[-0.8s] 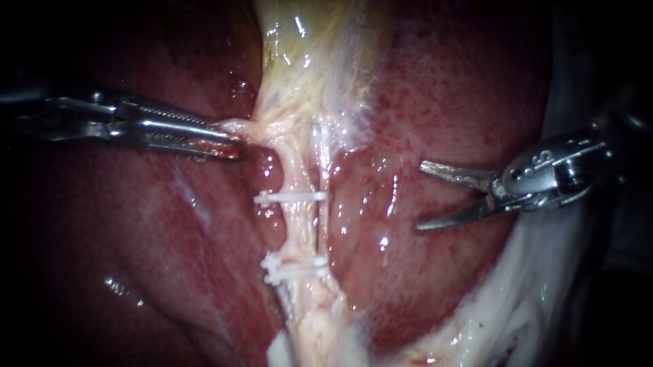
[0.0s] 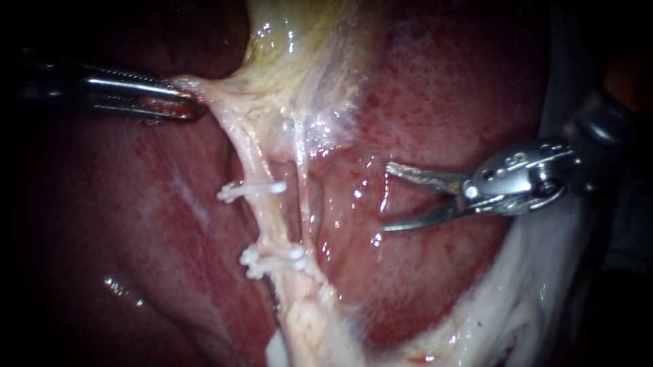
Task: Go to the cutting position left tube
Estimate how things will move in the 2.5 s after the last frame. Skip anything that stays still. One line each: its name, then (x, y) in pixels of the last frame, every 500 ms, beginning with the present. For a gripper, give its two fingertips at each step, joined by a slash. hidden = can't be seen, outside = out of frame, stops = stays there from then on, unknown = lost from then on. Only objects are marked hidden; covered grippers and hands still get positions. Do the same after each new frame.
right gripper: (387, 166)/(382, 228) (350, 182)/(348, 238) (314, 198)/(314, 248) (277, 211)/(279, 255) (239, 210)/(243, 253) (200, 209)/(206, 251)

